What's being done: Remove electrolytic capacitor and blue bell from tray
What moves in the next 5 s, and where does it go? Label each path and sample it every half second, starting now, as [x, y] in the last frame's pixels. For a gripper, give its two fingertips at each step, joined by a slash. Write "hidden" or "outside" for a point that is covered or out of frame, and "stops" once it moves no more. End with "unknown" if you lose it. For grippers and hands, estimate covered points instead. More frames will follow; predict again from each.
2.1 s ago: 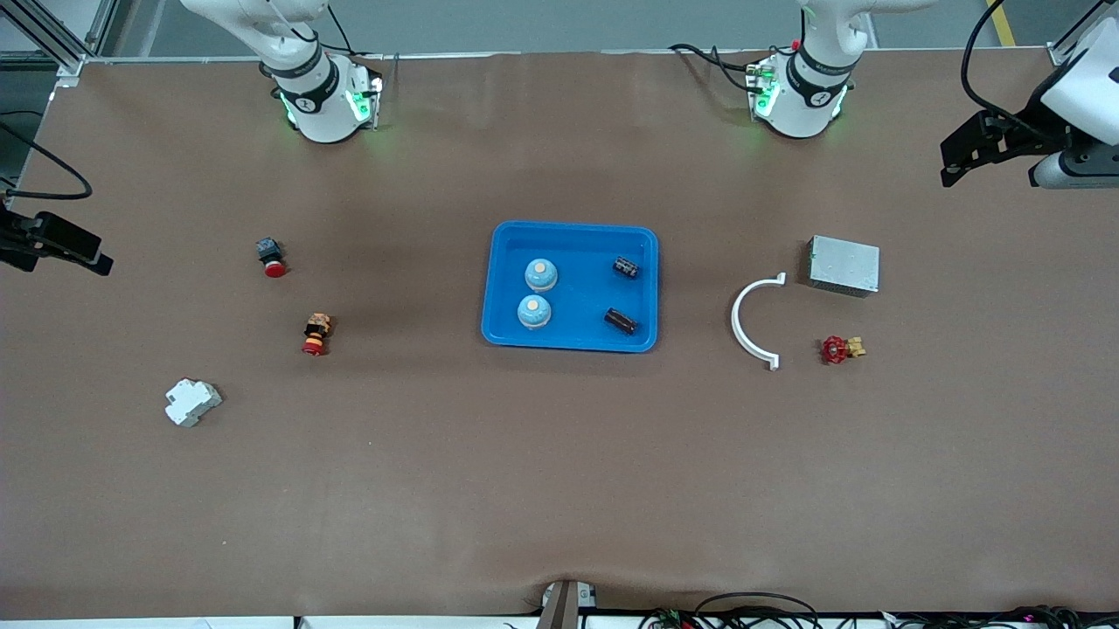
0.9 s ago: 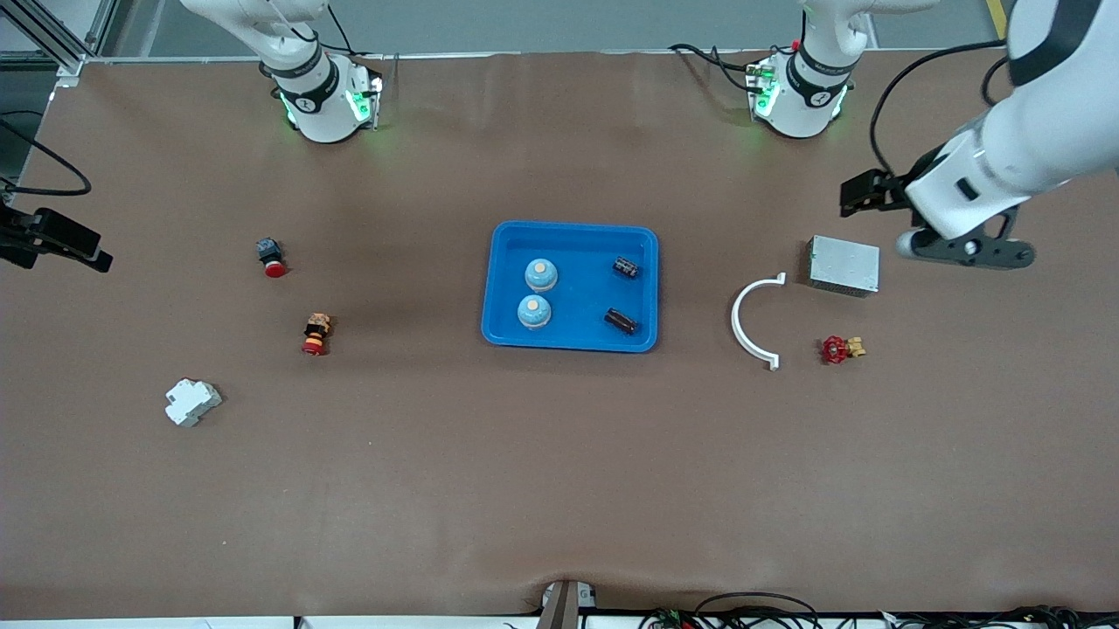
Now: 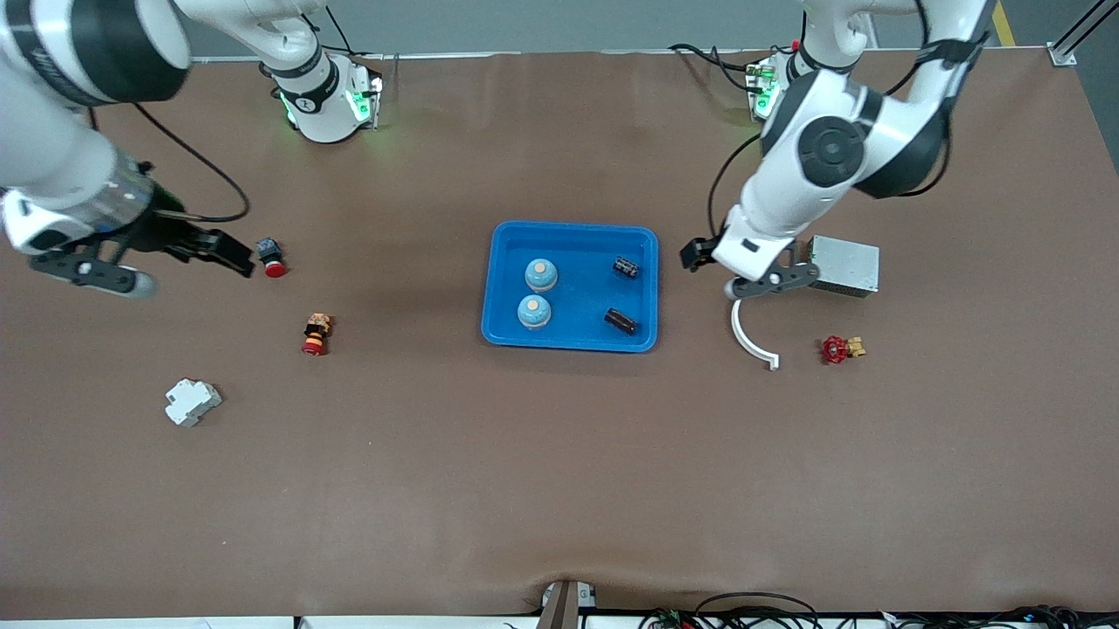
blue bell: [533, 311] [533, 311] [533, 311] [533, 311] [533, 311] [533, 311] [537, 312] [542, 312] [544, 312] [499, 327] [408, 360]
robot's left gripper: [692, 268]/[742, 257] [631, 279]/[670, 257] [612, 283]/[638, 259] [615, 282]/[635, 262] [619, 276]/[629, 266] [680, 297]/[691, 283] [777, 327]/[787, 313] [780, 333]/[790, 320] [795, 334]/[805, 320] [787, 341]/[808, 313] [754, 340]/[782, 302]
robot's right gripper: [196, 257]/[252, 271] [324, 256]/[372, 275] [402, 265]/[444, 286] [463, 284]/[501, 307] [493, 295]/[528, 317] [512, 300]/[546, 321] [519, 303]/[554, 323] [529, 305]/[554, 318] [540, 297]/[565, 313] [497, 305]/[527, 320] [384, 352]/[420, 360]

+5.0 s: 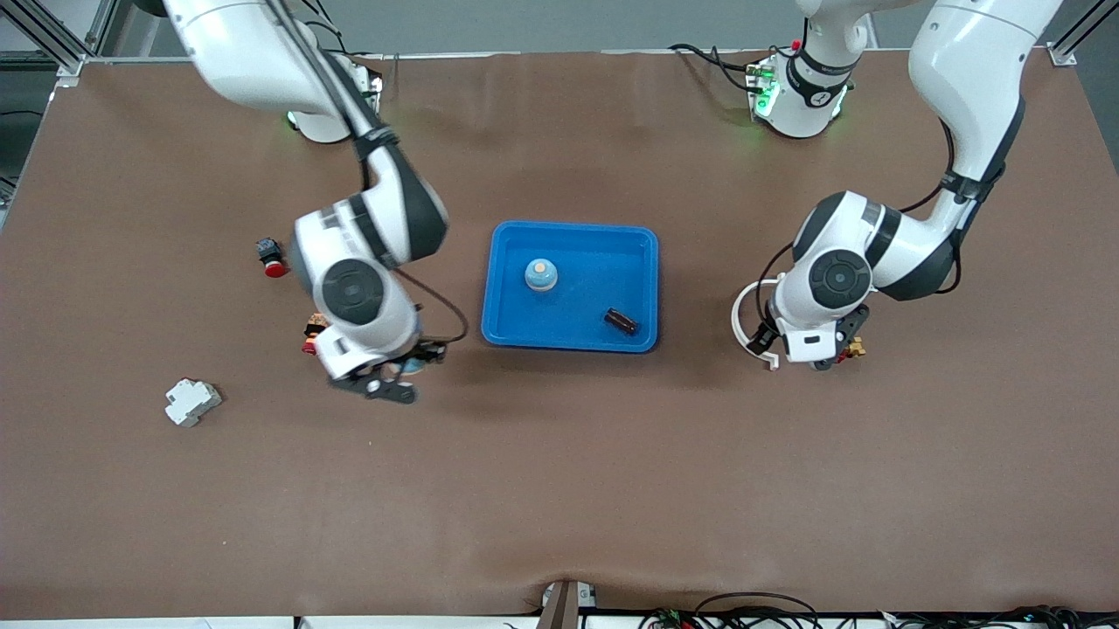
blue bell: [414, 358] [305, 396] [268, 404] [256, 405] stops
long dark capacitor: [621, 321] [621, 321] [621, 321] [621, 321] hidden hidden hidden hidden hidden hidden [906, 348]
robot's left gripper: [758, 340]/[785, 303] [680, 334]/[705, 295] [629, 324]/[649, 292] [613, 331]/[630, 303] [611, 328]/[627, 303] [616, 323]/[625, 309] [622, 325]/[630, 311] [647, 322]/[656, 308] [713, 317]/[725, 302] [824, 321]/[837, 308] [895, 336]/[911, 327]
robot's right gripper: [391, 349]/[427, 357] [286, 390]/[324, 392] [252, 399]/[288, 398] [227, 401]/[262, 400] [238, 402]/[269, 400] [240, 400]/[270, 399] [241, 398]/[271, 398] [236, 399]/[278, 399] [237, 389]/[282, 390] [308, 348]/[350, 359] [383, 298]/[424, 311]

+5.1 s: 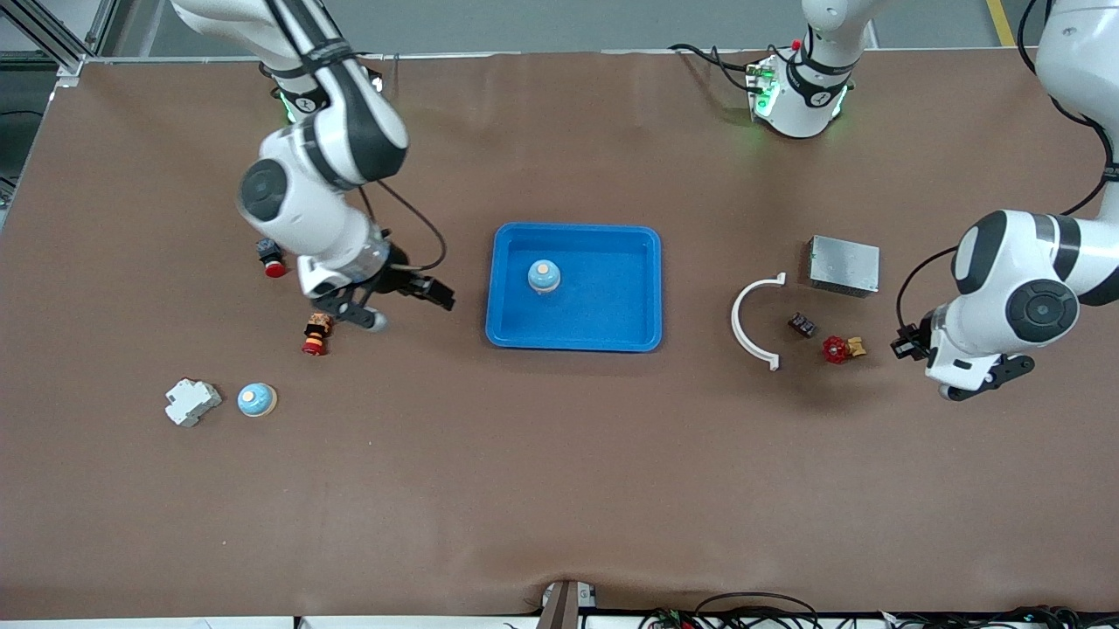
blue bell: [544, 276] [544, 276] [544, 276] [545, 277] [547, 278] [547, 285] [542, 296] [445, 342] [348, 388] [304, 413] [282, 431]
long dark capacitor: [906, 348] [900, 357] [890, 362] stops
robot's left gripper: [904, 342]/[920, 334] [901, 353]/[918, 347] [891, 361]/[912, 353] [889, 364]/[937, 348] [905, 345]/[959, 323] [918, 324]/[983, 305] [912, 304]/[984, 291] [893, 254]/[968, 243] [943, 210]/[1020, 203] [944, 184]/[1022, 183] [938, 189]/[1015, 189]
robot's right gripper: [406, 291]/[447, 305] [470, 279]/[508, 293] [506, 276]/[542, 290] [525, 265]/[560, 278] [533, 272]/[558, 281] [541, 276]/[565, 286] [533, 286]/[557, 299] [431, 332]/[460, 342] [326, 382]/[357, 388] [276, 421]/[305, 425] [262, 438]/[288, 441]

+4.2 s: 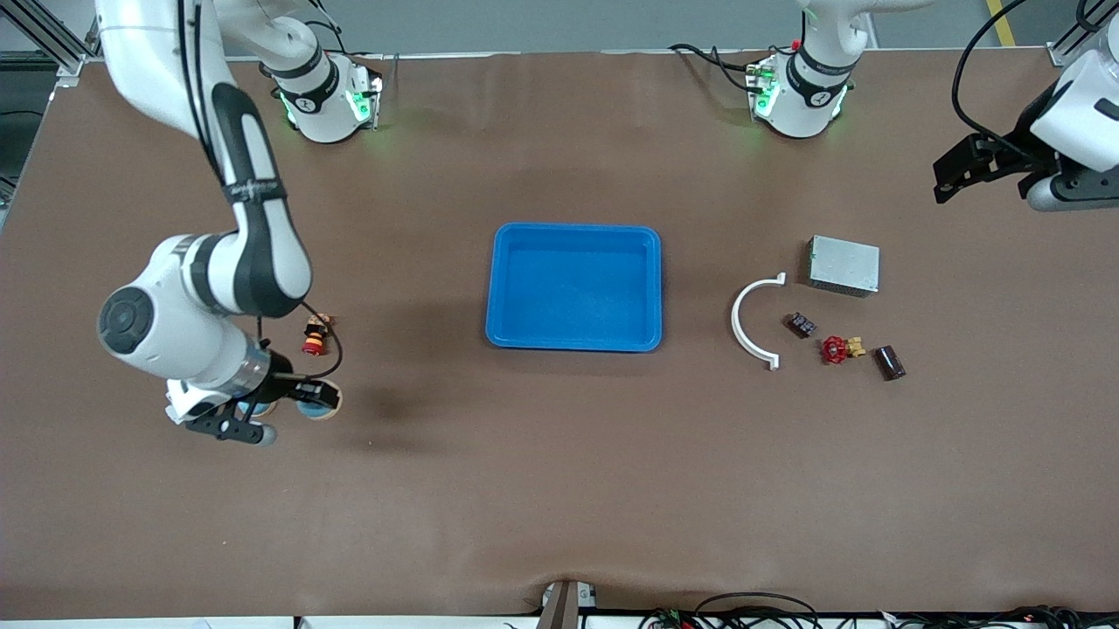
blue bell: [318, 402] [296, 419] [274, 437] [256, 448] stops
robot's right gripper: [303, 397]/[333, 403] [270, 429]/[299, 433] [256, 441]/[282, 444] [240, 449]/[266, 450] [234, 448]/[260, 449] [229, 447]/[255, 448] [230, 446]/[255, 448] [222, 447]/[260, 449] [229, 443]/[267, 444] [208, 439]/[257, 431] [183, 425]/[240, 416]

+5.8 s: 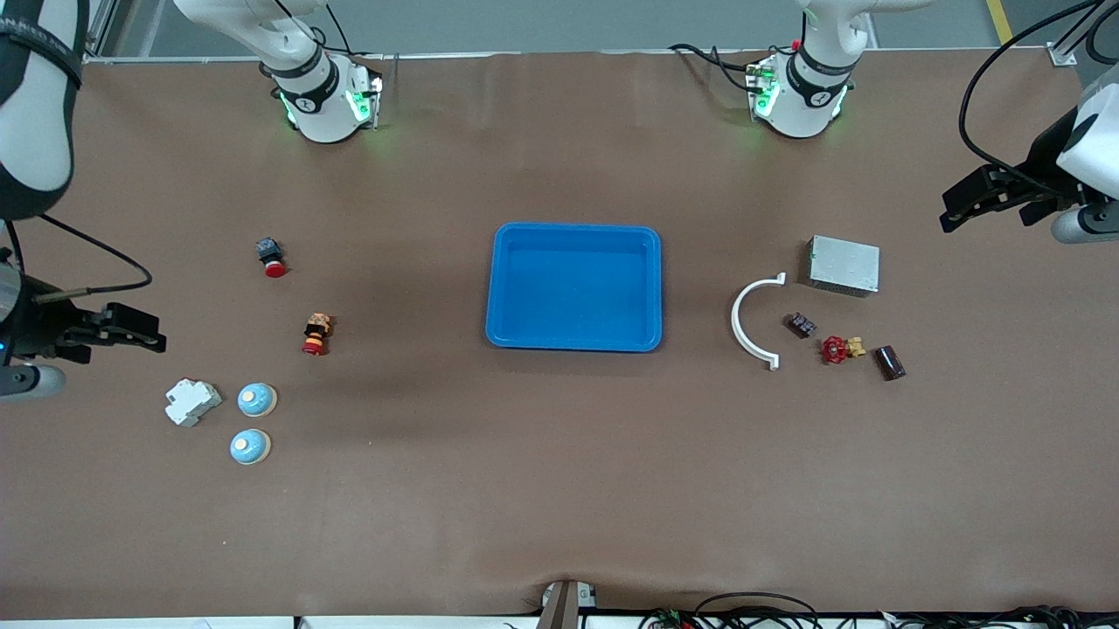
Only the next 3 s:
robot's left gripper: [947, 226]/[1020, 220] [952, 224]/[1026, 217] [959, 201]/[1035, 193] [955, 200]/[1030, 193] stops
robot's right gripper: [92, 355]/[161, 345] [62, 312]/[133, 305] [49, 287]/[121, 281] [38, 261]/[113, 256] [40, 243]/[118, 239] [43, 237]/[120, 233] [53, 242]/[129, 239]

